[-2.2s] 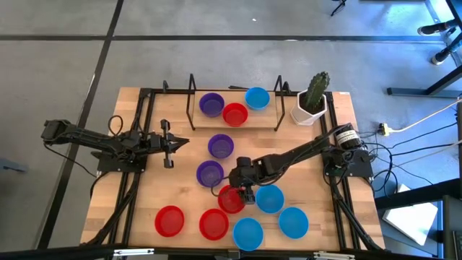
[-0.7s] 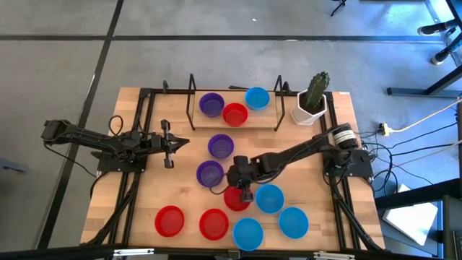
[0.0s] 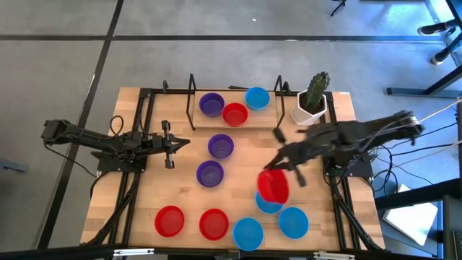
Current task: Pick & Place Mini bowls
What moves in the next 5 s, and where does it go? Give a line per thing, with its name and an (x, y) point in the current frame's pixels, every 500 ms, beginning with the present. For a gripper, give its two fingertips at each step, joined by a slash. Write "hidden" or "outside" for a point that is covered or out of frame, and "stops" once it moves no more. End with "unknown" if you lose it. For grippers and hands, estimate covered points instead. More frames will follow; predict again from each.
red mini bowl: (273, 186) (297, 176) (297, 175) (297, 175) (297, 175) (280, 162) (251, 132) (235, 112) stops
robot's right gripper: (265, 168)/(265, 168) (292, 161)/(292, 160) (292, 159)/(292, 159) (292, 161)/(292, 161) (292, 161)/(292, 161) (283, 149)/(283, 149) (247, 116)/(247, 116) (239, 97)/(239, 96) (238, 97)/(238, 97) stops

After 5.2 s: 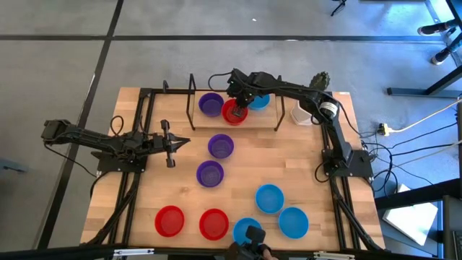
robot's left gripper: (190, 139)/(190, 140) (190, 139)/(190, 140) (190, 140)/(190, 140) (191, 140)/(191, 140) (190, 140)/(190, 140) (190, 140)/(190, 140) (181, 132)/(181, 133) (184, 135)/(184, 135) stops
robot's right gripper: (238, 101)/(239, 100) (235, 101)/(238, 94) (214, 107)/(214, 102) (247, 118)/(247, 118) (284, 151)/(284, 150) (293, 154)/(293, 153) stops

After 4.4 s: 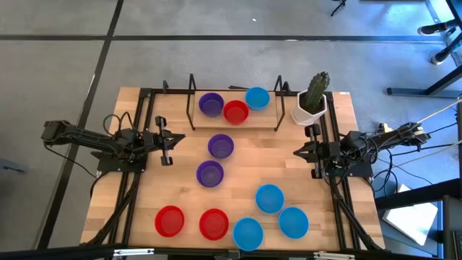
blue mini bowl: (269, 199) (269, 199) (269, 199) (269, 199) (269, 199) (269, 199) (269, 199) (269, 195) (269, 192) (270, 191) (277, 182)
robot's right gripper: (292, 154)/(292, 154) (292, 154)/(292, 154) (289, 163)/(289, 162) (268, 180)/(267, 180) (259, 185)/(257, 181) (267, 190)/(263, 178) (266, 192)/(262, 180) (265, 193)/(261, 182) (262, 182)/(262, 181) (258, 176)/(258, 175) (272, 168)/(272, 168)

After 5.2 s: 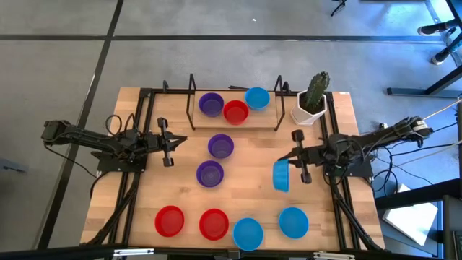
blue mini bowl: (281, 176) (293, 168) (301, 166) (300, 167) (300, 167) (300, 168) (302, 170) (304, 171) (302, 168) (299, 170) (292, 165)
robot's left gripper: (187, 137)/(188, 138) (187, 137)/(188, 138) (187, 137)/(188, 138) (187, 137)/(188, 138) (187, 137)/(187, 138) (187, 137)/(187, 137) (185, 135)/(185, 136) (180, 134)/(180, 134) (178, 134)/(178, 134) (175, 132)/(175, 132) (175, 132)/(175, 132)
robot's right gripper: (279, 160)/(279, 159) (292, 152)/(292, 152) (295, 152)/(295, 151) (295, 152)/(295, 152) (295, 152)/(295, 152) (294, 150)/(294, 149) (295, 147)/(295, 147) (299, 154)/(299, 154) (296, 154)/(296, 154) (294, 155)/(294, 154) (291, 158)/(291, 158)

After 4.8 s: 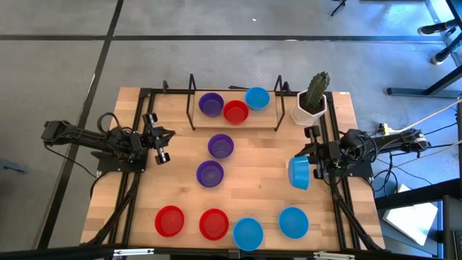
blue mini bowl: (299, 173) (283, 155) (265, 125) (252, 90) (254, 81) (257, 85) (255, 88) (253, 89) (253, 91) (254, 94) (255, 96)
robot's right gripper: (293, 158)/(293, 157) (286, 148)/(286, 148) (265, 109)/(266, 108) (255, 69)/(256, 69) (261, 69)/(261, 69) (262, 75)/(263, 75) (261, 77)/(261, 77) (258, 79)/(258, 79) (258, 81)/(258, 81) (259, 85)/(259, 85) (258, 88)/(260, 86)

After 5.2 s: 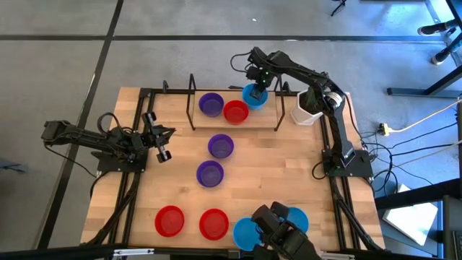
blue mini bowl: (255, 96) (252, 100) (256, 101) (262, 105) stops
blue mini bowl: (255, 98) (252, 102) (256, 103) (262, 106) stops
robot's right gripper: (257, 90)/(259, 86) (253, 92)/(255, 87) (261, 95)/(263, 91) (261, 96)/(263, 91) (257, 95)/(259, 91) (256, 76)/(258, 70) (292, 106)/(292, 106) (291, 129)/(291, 128) (292, 143)/(292, 143) stops

